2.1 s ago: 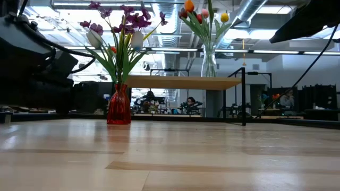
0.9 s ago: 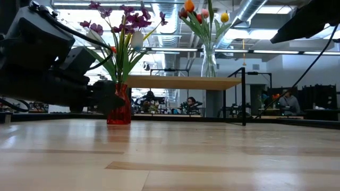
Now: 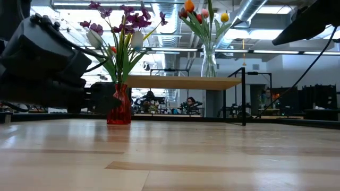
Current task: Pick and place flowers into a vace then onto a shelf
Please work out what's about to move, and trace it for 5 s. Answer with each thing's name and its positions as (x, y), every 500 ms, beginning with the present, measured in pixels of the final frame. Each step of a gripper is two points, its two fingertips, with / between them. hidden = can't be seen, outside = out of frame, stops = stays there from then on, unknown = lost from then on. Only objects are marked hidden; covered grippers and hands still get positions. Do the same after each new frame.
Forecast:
robot's left gripper: (105, 101)/(121, 103) (111, 106)/(127, 109) (113, 105)/(130, 108) (123, 118)/(139, 114) (138, 110)/(155, 102) (123, 107)/(140, 100) (100, 81)/(115, 74) (89, 51)/(100, 46) (77, 43)/(83, 31) (77, 47)/(83, 32) (77, 48)/(82, 34)
robot's right gripper: (283, 34)/(274, 43) (285, 36)/(274, 43) (286, 36)/(275, 44) (289, 38)/(276, 44) (289, 34)/(275, 42) (289, 27)/(274, 38) (275, 21)/(267, 36) (218, 62)/(223, 66) (168, 94)/(168, 94) (142, 106)/(142, 106) (138, 108)/(138, 108)

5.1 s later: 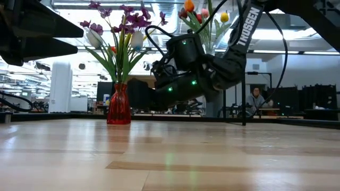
red glass flower vase: (119, 105) (119, 105) (119, 105) (119, 105) (119, 105) (117, 105) (116, 105) (114, 105) (112, 105) stops
robot's right gripper: (137, 107)/(137, 107) (129, 99)/(129, 99) (125, 98)/(125, 98) (121, 98)/(121, 98) (132, 100)/(132, 100) (126, 100)/(126, 100) (117, 98)/(117, 98) (129, 100)/(129, 100) (124, 98)/(124, 98) (117, 98)/(117, 98) (123, 97)/(123, 97)

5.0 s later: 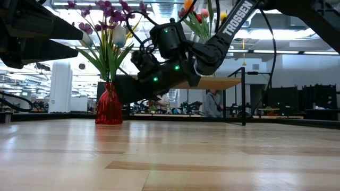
robot's left gripper: (78, 52)/(82, 36) (78, 52)/(81, 36) (78, 52)/(81, 36) (78, 52)/(82, 36) (78, 52)/(81, 36) (78, 53)/(81, 37) (78, 53)/(81, 37) (78, 53)/(81, 37) (80, 47)/(81, 31) (64, 17)/(63, 2) (88, 48)/(93, 41)
robot's right gripper: (123, 97)/(123, 97) (123, 95)/(123, 95) (118, 95)/(118, 95) (113, 95)/(113, 95) (119, 93)/(119, 93) (121, 89)/(121, 89) (114, 84)/(114, 84) (107, 83)/(107, 83) (113, 102)/(113, 102) (150, 102)/(150, 102) (206, 59)/(206, 59)

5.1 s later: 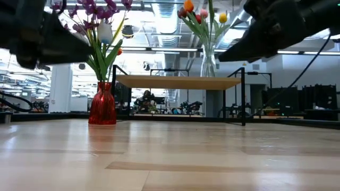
robot's left gripper: (88, 58)/(94, 51) (71, 83)/(77, 76) (79, 96)/(88, 92) (83, 112)/(93, 109) (89, 117)/(97, 115) (89, 119)/(96, 117) (85, 126)/(92, 124) (87, 123)/(98, 118) (86, 125)/(97, 121) stops
robot's right gripper: (216, 59)/(216, 59) (238, 63)/(238, 63) stops

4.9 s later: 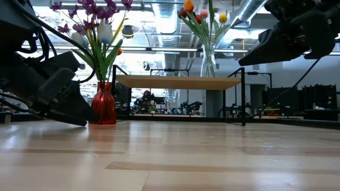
robot's left gripper: (87, 124)/(98, 121) (88, 97)/(100, 89) (85, 89)/(94, 82) (90, 95)/(100, 94) (82, 86)/(89, 87) (75, 80)/(84, 80) (80, 88)/(95, 89) (80, 89)/(96, 90) (84, 103)/(101, 105) (87, 109)/(107, 111) (88, 112)/(109, 115)
robot's right gripper: (239, 63)/(239, 63) (239, 63)/(239, 63) (240, 64)/(240, 64) (241, 67)/(241, 67) (241, 67)/(241, 67) (241, 69)/(241, 69) (237, 74)/(237, 74) (236, 75)/(236, 75) stops

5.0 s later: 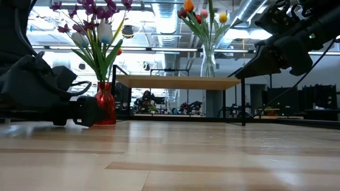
red glass flower vase: (103, 105) (103, 105) (103, 105) (103, 105) (103, 105) (102, 105) (105, 103) (113, 86) (122, 70) (132, 62) (141, 53)
robot's left gripper: (88, 112)/(109, 115) (89, 113)/(110, 115) (93, 113)/(114, 117) (93, 115)/(115, 118) (95, 115)/(113, 117) (96, 115)/(111, 117) (102, 113)/(115, 115) (111, 101)/(125, 102) (117, 67)/(132, 66) (137, 54)/(152, 53) (142, 56)/(156, 55)
robot's right gripper: (236, 77)/(236, 77) (236, 77)/(236, 77) (237, 78)/(237, 78) (237, 79)/(237, 79) (237, 79)/(237, 79) (238, 79)/(238, 79) (238, 79)/(238, 79) (240, 75)/(240, 75) (247, 67)/(247, 67) (252, 49)/(252, 49) (254, 51)/(254, 51)

